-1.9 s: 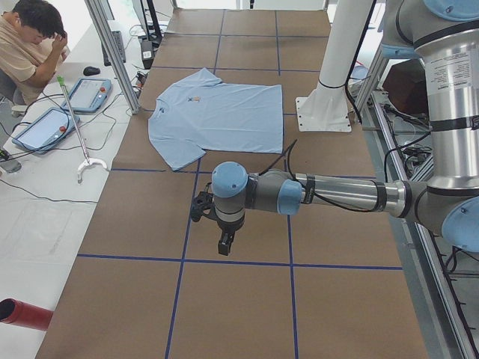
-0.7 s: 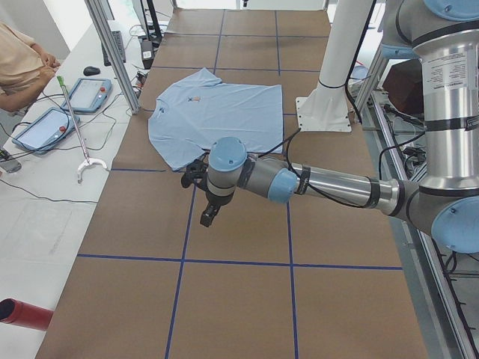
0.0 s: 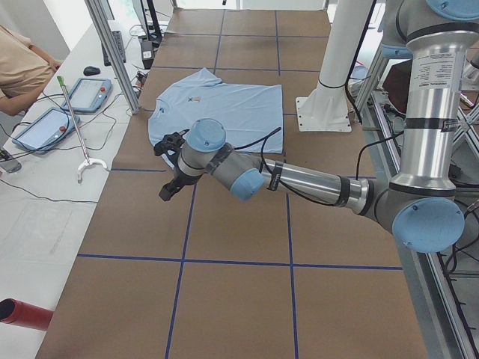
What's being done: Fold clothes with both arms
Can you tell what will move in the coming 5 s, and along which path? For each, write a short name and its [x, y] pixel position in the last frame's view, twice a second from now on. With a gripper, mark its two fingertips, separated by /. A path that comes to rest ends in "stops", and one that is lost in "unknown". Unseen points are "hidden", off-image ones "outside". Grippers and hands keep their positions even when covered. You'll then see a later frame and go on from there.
robot's right gripper: [226, 7]/[223, 0] [210, 14]/[209, 8] [201, 36]/[201, 29] [198, 50]/[200, 45] [204, 65]/[205, 58] [206, 69]/[207, 63] [206, 69]/[206, 65] [204, 71]/[205, 67] [204, 71]/[205, 68] [203, 69]/[203, 69] [197, 70]/[197, 70]

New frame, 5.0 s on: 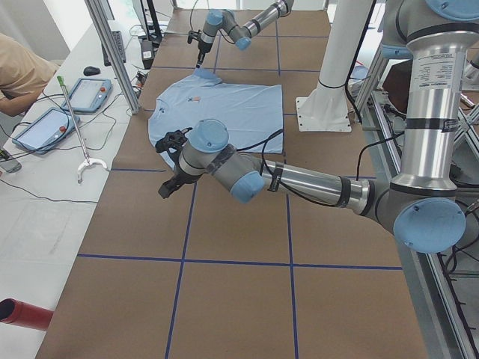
robot's left gripper: [167, 194]/[188, 179] [167, 195]/[188, 180] [167, 195]/[188, 180] [166, 195]/[187, 180] [160, 176]/[180, 161] [162, 156]/[175, 141] [166, 159]/[173, 143] [169, 167]/[172, 156] [173, 170]/[175, 162] [173, 170]/[175, 164] [171, 162]/[171, 162]
robot's right gripper: [197, 69]/[197, 69] [194, 83]/[194, 83] [197, 91]/[197, 90] [191, 90]/[195, 82] [182, 68]/[185, 59] [184, 36]/[184, 29] [190, 20]/[190, 14] stops

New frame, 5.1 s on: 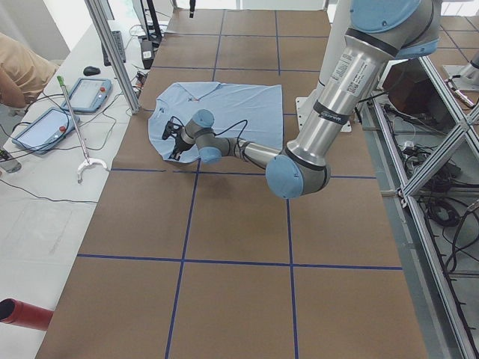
robot's left gripper: [171, 159]/[171, 159] [183, 135]/[183, 134] [184, 127]/[184, 127] [183, 126]/[183, 125] [188, 124]/[192, 113] [200, 120]/[205, 107] [230, 126]/[233, 110] [260, 142]/[261, 127] [279, 154]/[278, 142] [283, 153]/[282, 146] [282, 153]/[281, 145]
robot's right gripper: [192, 19]/[193, 13] [192, 19]/[193, 13] [192, 21]/[193, 15] [193, 22]/[193, 16] [195, 25]/[195, 20] [211, 36]/[213, 30] [240, 50]/[244, 45] [262, 62]/[267, 57] [266, 64]/[271, 60] stops

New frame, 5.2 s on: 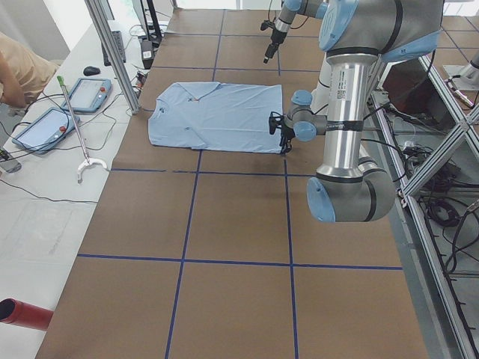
robot's left gripper: [282, 154]/[281, 147] [280, 154]/[280, 149] [279, 151]/[279, 151] [276, 142]/[276, 142] [274, 139]/[274, 139] [274, 138]/[274, 137] [274, 137]/[274, 137] [274, 137]/[274, 137] [274, 137]/[274, 137] [275, 132]/[275, 132] [288, 107]/[288, 107]
robot's right gripper: [265, 64]/[270, 60] [265, 64]/[270, 60] [266, 65]/[271, 60] [272, 71]/[277, 67] [276, 84]/[282, 80] [277, 88]/[282, 84] [277, 89]/[282, 85] [278, 89]/[281, 86] [278, 87]/[279, 87] [277, 80]/[277, 80] [285, 56]/[285, 56]

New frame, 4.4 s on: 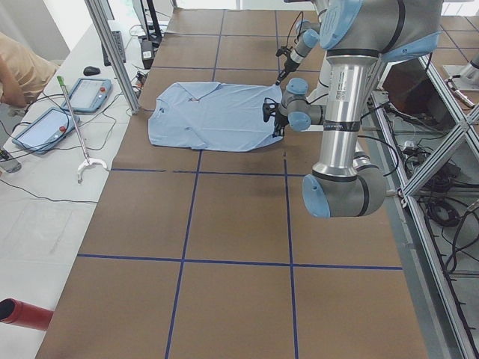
robot's left gripper: [274, 135]/[274, 135] [284, 113]/[284, 112] [290, 98]/[290, 98] [257, 97]/[257, 97] [218, 104]/[218, 104] [194, 115]/[194, 115] [182, 127]/[182, 127] [181, 136]/[181, 136] [183, 138]/[185, 134] [188, 139]/[194, 126] [214, 148]/[220, 134]
robot's right gripper: [277, 84]/[277, 84] [283, 61]/[283, 61] [284, 46]/[284, 46] [266, 41]/[266, 41] [238, 45]/[238, 45] [218, 56]/[218, 56] [205, 68]/[205, 68] [203, 74]/[203, 74] [201, 76]/[203, 73] [198, 75]/[205, 67] [200, 72]/[206, 64]

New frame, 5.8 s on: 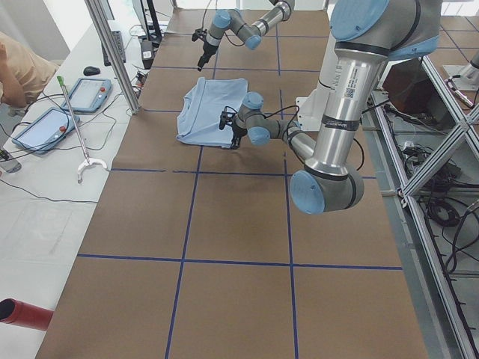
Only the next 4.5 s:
light blue t-shirt: [213, 113] [213, 113] [213, 113] [211, 115] [205, 121] [193, 130] [184, 137] stops
robot's left gripper: [232, 148]/[233, 142] [234, 148]/[235, 142] [234, 147]/[234, 144] [231, 145]/[231, 145] [199, 155]/[199, 155] [153, 159]/[153, 159] [142, 161]/[145, 158] [145, 157]/[156, 145] stops
robot's right gripper: [200, 71]/[207, 64] [200, 71]/[207, 64] [200, 71]/[207, 64] [200, 71]/[207, 64] [200, 71]/[207, 64] [199, 71]/[206, 63] [198, 74]/[204, 67] [195, 89]/[202, 83] [198, 104]/[203, 98] [201, 107]/[206, 102]

